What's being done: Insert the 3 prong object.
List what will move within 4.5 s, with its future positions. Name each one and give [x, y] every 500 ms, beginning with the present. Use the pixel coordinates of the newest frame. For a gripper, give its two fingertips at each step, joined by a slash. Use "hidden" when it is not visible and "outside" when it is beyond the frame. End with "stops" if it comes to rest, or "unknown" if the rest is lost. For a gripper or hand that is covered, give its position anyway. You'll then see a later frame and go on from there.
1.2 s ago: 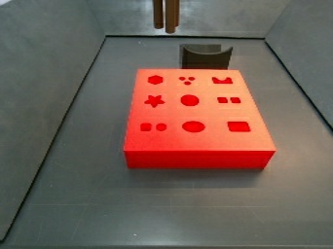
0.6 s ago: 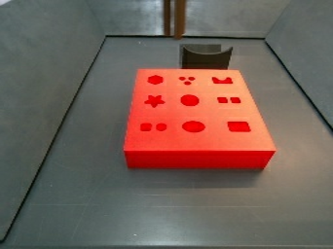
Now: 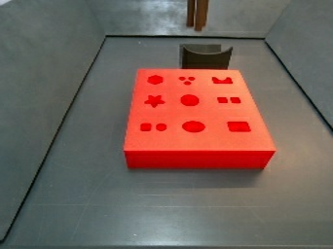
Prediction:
brown three-prong peg: [199, 0] [200, 21] [200, 27] [200, 32] [193, 45] [191, 47] [189, 51] [187, 55] [184, 61] [181, 67]
robot gripper: outside [184, 16]/[215, 18] [184, 22]/[215, 25] [185, 28]/[214, 31] [179, 42]/[207, 44] [178, 45]/[206, 46] [175, 47]/[203, 49] [173, 51]/[200, 53] [170, 57]/[197, 60] [169, 64]/[194, 67]

